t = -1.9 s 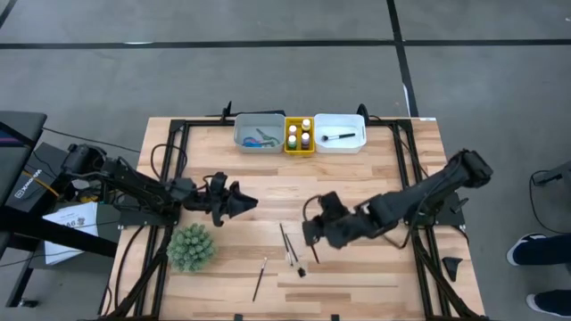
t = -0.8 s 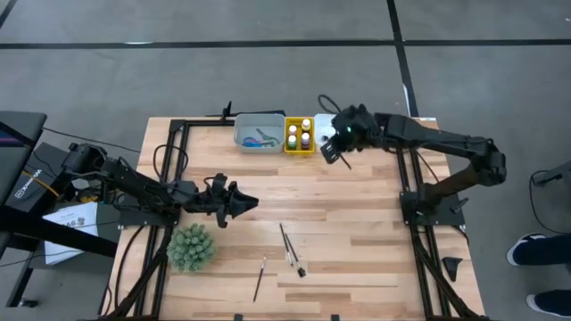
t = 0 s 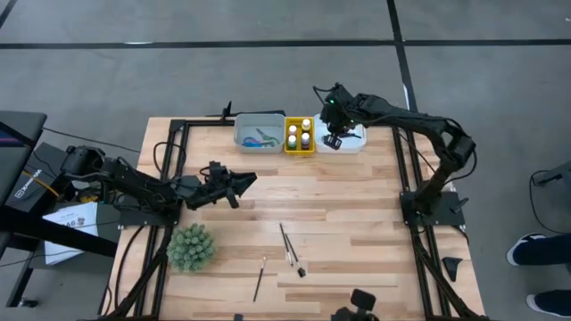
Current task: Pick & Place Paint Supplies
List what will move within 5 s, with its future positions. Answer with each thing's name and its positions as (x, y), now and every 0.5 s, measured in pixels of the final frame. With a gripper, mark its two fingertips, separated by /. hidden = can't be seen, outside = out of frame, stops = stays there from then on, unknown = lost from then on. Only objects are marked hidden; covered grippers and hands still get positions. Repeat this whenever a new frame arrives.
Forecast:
robot's right gripper: (330, 129)/(330, 129) (329, 132)/(329, 132) (329, 132)/(329, 132) (332, 133)/(332, 133) (330, 132)/(330, 131) (326, 130)/(327, 128) (321, 129)/(321, 129) (317, 134)/(317, 134) (324, 123)/(324, 123) (330, 132)/(330, 132) (322, 162)/(322, 162)

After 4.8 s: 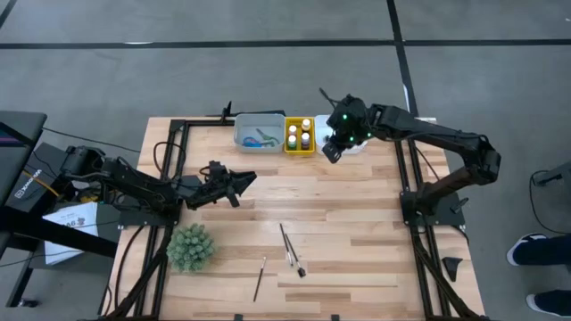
long paintbrush with wide black bristles: (295, 256) (295, 256) (295, 256) (295, 256) (295, 256) (295, 256) (295, 256) (295, 255) (294, 246) (293, 219) (297, 187)
robot's left gripper: (255, 173)/(257, 176) (259, 186)/(260, 188) (260, 192)/(260, 195) (260, 198)/(259, 201) (259, 204)/(258, 207) stops
robot's right gripper: (325, 146)/(325, 146) (321, 201)/(321, 201) (306, 258)/(309, 257) (294, 274)/(303, 270) (296, 277)/(307, 273) (297, 274)/(307, 270) (303, 277)/(310, 274) (306, 276)/(307, 275) (307, 263)/(308, 263) (308, 241)/(308, 240) (310, 205)/(311, 204)

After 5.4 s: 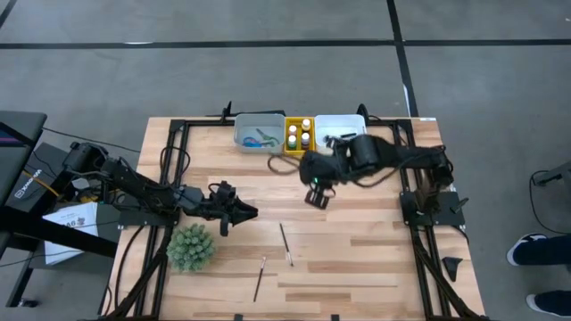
long paintbrush with wide black bristles: (304, 164) (299, 127) (309, 110) (317, 111) (325, 118) (334, 125) (334, 129) (338, 129) stops
robot's left gripper: (258, 212)/(258, 215) (258, 209)/(258, 212) (258, 196)/(259, 199) (258, 188)/(259, 191) (258, 180)/(259, 183) stops
robot's right gripper: (314, 176)/(314, 176) (320, 137)/(321, 137) (329, 118)/(329, 118) (336, 101)/(337, 100) (341, 107)/(341, 106) (345, 135)/(346, 134) (347, 139)/(347, 139) (352, 138)/(353, 137) stops

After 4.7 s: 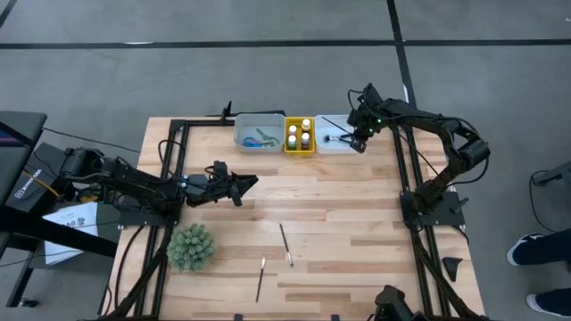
robot's right gripper: (351, 138)/(352, 136) (350, 137)/(351, 135) (348, 138)/(349, 136) (348, 139)/(350, 135) (346, 133)/(349, 127) (334, 142)/(338, 137) (322, 187)/(326, 183) (305, 234)/(310, 231) (283, 275)/(290, 272) (276, 277)/(286, 275) (284, 274)/(294, 273)

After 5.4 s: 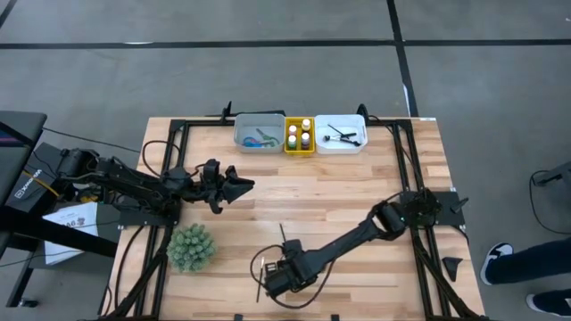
thin paintbrush with silver ferrule: (286, 244) (286, 244) (286, 244) (288, 244) (294, 241) (301, 230) (317, 200) (337, 163) (341, 140) (342, 129) (340, 128)
robot's left gripper: (255, 183)/(253, 187) (255, 184)/(254, 187) (255, 185)/(254, 188) (255, 185)/(254, 189) (256, 185)/(254, 189) (257, 190)/(256, 193) (257, 199)/(256, 203) (259, 188)/(258, 192) (258, 173)/(258, 177) (257, 169)/(257, 172) (256, 166)/(257, 169)
robot's right gripper: (286, 269)/(296, 268) (290, 267)/(300, 266) (292, 268)/(295, 267) (295, 267)/(295, 267) (300, 262)/(300, 262) (316, 253)/(316, 253) (335, 216)/(335, 216) (360, 172)/(360, 172) (360, 144)/(360, 144) (357, 135)/(357, 135) (356, 134)/(356, 134)

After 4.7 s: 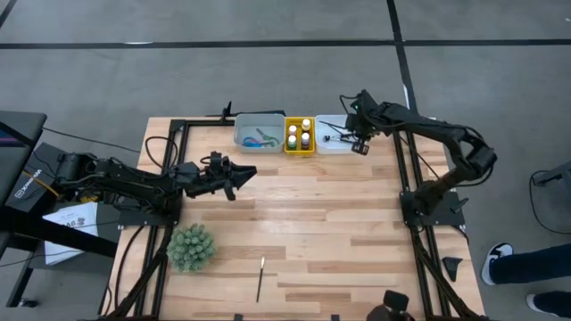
robot's left gripper: (256, 168)/(257, 171) (255, 165)/(256, 168) (255, 165)/(256, 167) (255, 165)/(256, 168) (255, 164)/(256, 167) (255, 164)/(256, 167) (258, 165)/(259, 167) (273, 189)/(275, 194) (276, 235)/(281, 241) (270, 256)/(276, 259) (264, 253)/(270, 256)
robot's right gripper: (356, 133)/(356, 133) (355, 134)/(355, 134) (355, 134)/(355, 134) (355, 134)/(355, 134) (353, 134)/(354, 131) (351, 129)/(353, 126) (347, 128)/(349, 125) (344, 133)/(346, 130) (346, 136)/(348, 133) (350, 143)/(351, 140) (350, 145)/(351, 142)

